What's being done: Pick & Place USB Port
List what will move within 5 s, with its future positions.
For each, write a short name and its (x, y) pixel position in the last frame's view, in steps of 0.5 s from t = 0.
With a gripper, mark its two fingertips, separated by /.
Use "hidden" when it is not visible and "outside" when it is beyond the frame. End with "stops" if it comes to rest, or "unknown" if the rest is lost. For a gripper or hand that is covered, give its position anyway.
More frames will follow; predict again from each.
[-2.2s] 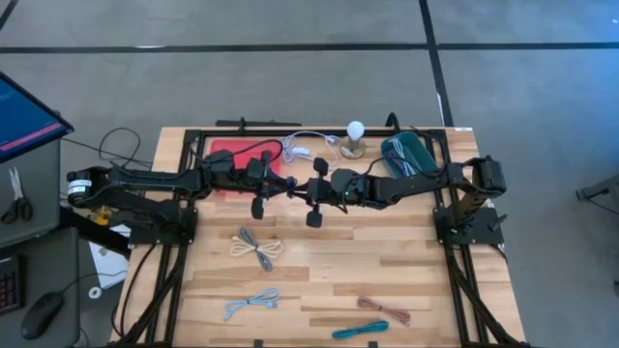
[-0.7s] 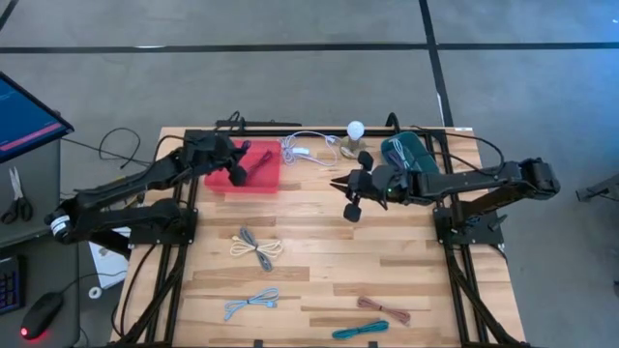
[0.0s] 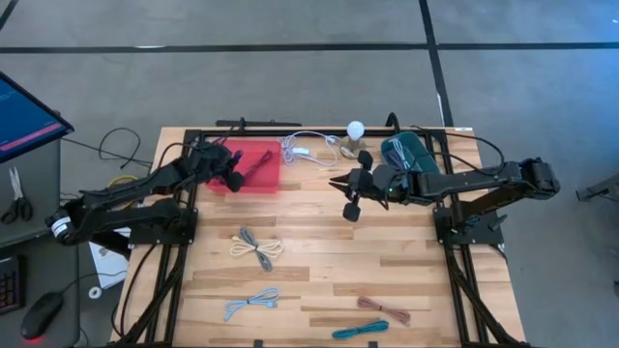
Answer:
cream cable: (256, 247) (256, 247) (256, 247) (256, 247) (256, 247) (256, 247) (255, 247) (253, 247) (253, 245) (261, 237) (269, 228)
robot's left gripper: (236, 161)/(237, 162) (237, 159)/(240, 162) (238, 157)/(245, 163) (267, 190)/(267, 195) (274, 217)/(273, 223) (270, 238)/(270, 243) (266, 250)/(265, 255) (266, 247)/(266, 252) (261, 239)/(262, 244) (261, 241)/(261, 241) (275, 237)/(275, 237)
robot's right gripper: (328, 184)/(329, 181) (328, 184)/(329, 181) (328, 184)/(329, 182) (329, 185)/(330, 182) (331, 187)/(332, 184) (330, 185)/(331, 183) (330, 185)/(330, 183) (330, 185)/(330, 183) (330, 185)/(330, 183) (330, 185)/(330, 183) (347, 183)/(347, 181)

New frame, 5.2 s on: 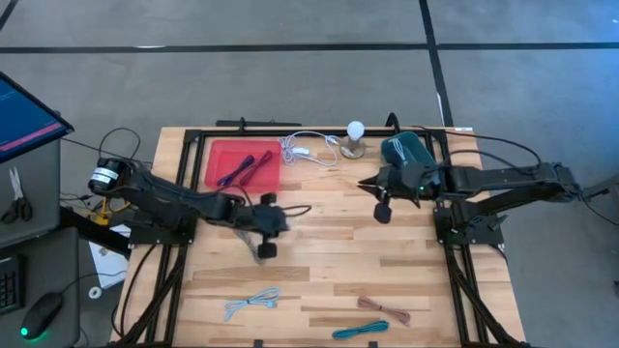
cream cable: (272, 225) (292, 183) (292, 167) stops
robot's left gripper: (288, 229)/(288, 229) (297, 184)/(297, 184) (295, 163)/(295, 164) (298, 165)/(298, 165) stops
robot's right gripper: (358, 187)/(358, 184) (373, 192)/(373, 192) (377, 182)/(377, 182) (369, 189)/(369, 189) (354, 190)/(355, 187) (322, 186)/(325, 178) (300, 185)/(305, 171) (297, 182)/(301, 167) stops

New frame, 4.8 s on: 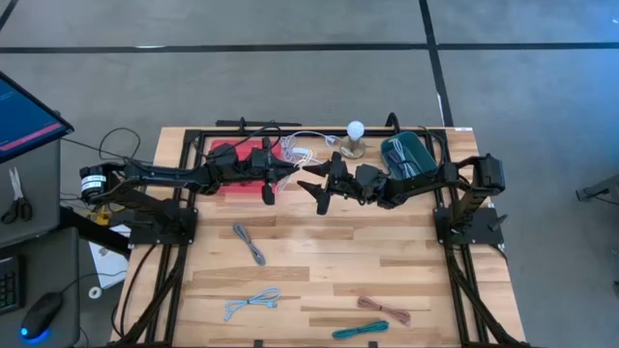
cream cable: (295, 170) (294, 170) (294, 170) (294, 170) (301, 168) (332, 155) (372, 147) (398, 151) (399, 157) stops
robot's left gripper: (299, 168)/(299, 169) (299, 168)/(299, 169) (299, 169)/(299, 170) (299, 170)/(299, 170) (298, 167)/(299, 172) (283, 166)/(283, 172) (278, 176)/(278, 181) stops
robot's right gripper: (297, 181)/(301, 168) (281, 186)/(285, 173) (279, 181)/(282, 172) (281, 175)/(281, 175) (283, 176)/(283, 176) (320, 155)/(320, 155) (376, 147)/(376, 147) (401, 158)/(401, 158) (404, 169)/(404, 169) (400, 168)/(404, 166) (366, 162)/(369, 160)

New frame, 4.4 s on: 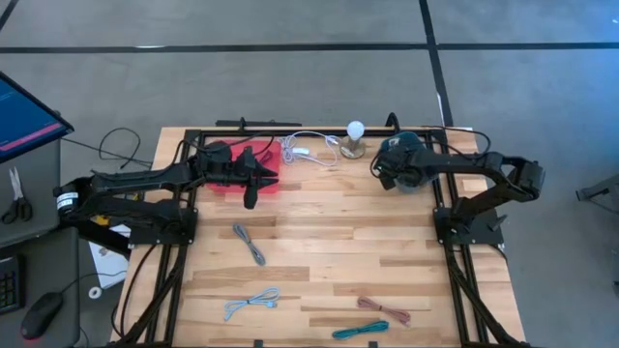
grey cable: (249, 244) (249, 244) (249, 244) (249, 244) (249, 244) (249, 244) (249, 244) (249, 244) (249, 244) (250, 241) (249, 223)
robot's left gripper: (277, 176)/(278, 181) (277, 176)/(278, 181) (274, 185)/(273, 191) (254, 210)/(253, 215) (256, 217)/(254, 223) (260, 233)/(257, 238) (249, 232)/(246, 243) (249, 232)/(246, 242) (245, 235)/(242, 245) (244, 237)/(243, 241) (248, 233)/(248, 234)
robot's right gripper: (402, 169)/(405, 168) (376, 162)/(380, 160) (353, 178)/(354, 176) (346, 184)/(346, 183) (343, 187)/(343, 186) stops

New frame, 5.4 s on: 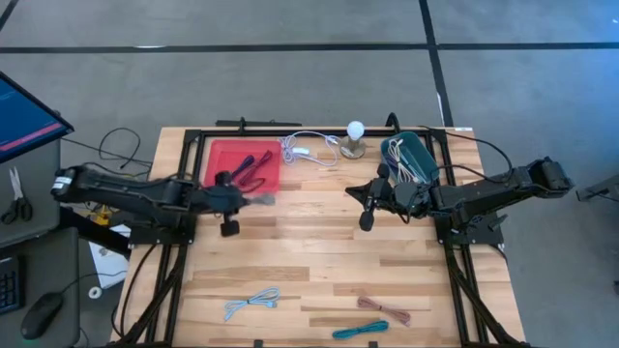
grey cable: (248, 202) (242, 179) (236, 157) (240, 158) stops
robot's left gripper: (249, 202)/(249, 203) (240, 168)/(240, 168) (233, 158)/(233, 158) (237, 161)/(238, 161) (237, 163)/(239, 167) (237, 153)/(241, 159) (251, 160)/(253, 165) (266, 193)/(266, 198) (273, 224)/(271, 229) (277, 244)/(276, 250) (269, 268)/(268, 274)
robot's right gripper: (345, 190)/(345, 190) (345, 191)/(345, 190) (345, 191)/(345, 190) (346, 192)/(346, 191) (346, 192)/(346, 192) (346, 192)/(346, 192) (346, 193)/(346, 192) (346, 193)/(346, 192) (346, 193)/(346, 193) (345, 203)/(345, 202) (346, 215)/(346, 215)

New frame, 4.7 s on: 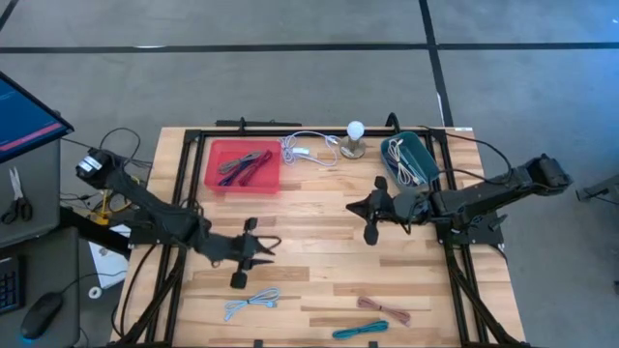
light blue cable: (252, 302) (252, 302) (252, 302) (252, 302) (252, 302) (252, 302) (252, 301) (257, 289) (266, 255) (267, 217) (274, 203)
robot's left gripper: (275, 255)/(273, 261) (266, 278)/(265, 283) (266, 284)/(266, 286) (256, 287)/(257, 289) (258, 284)/(259, 294) (255, 291)/(257, 302) (256, 290)/(258, 299) (261, 290)/(261, 290) (275, 255)/(275, 255) (265, 209)/(266, 209) (275, 199)/(275, 199)

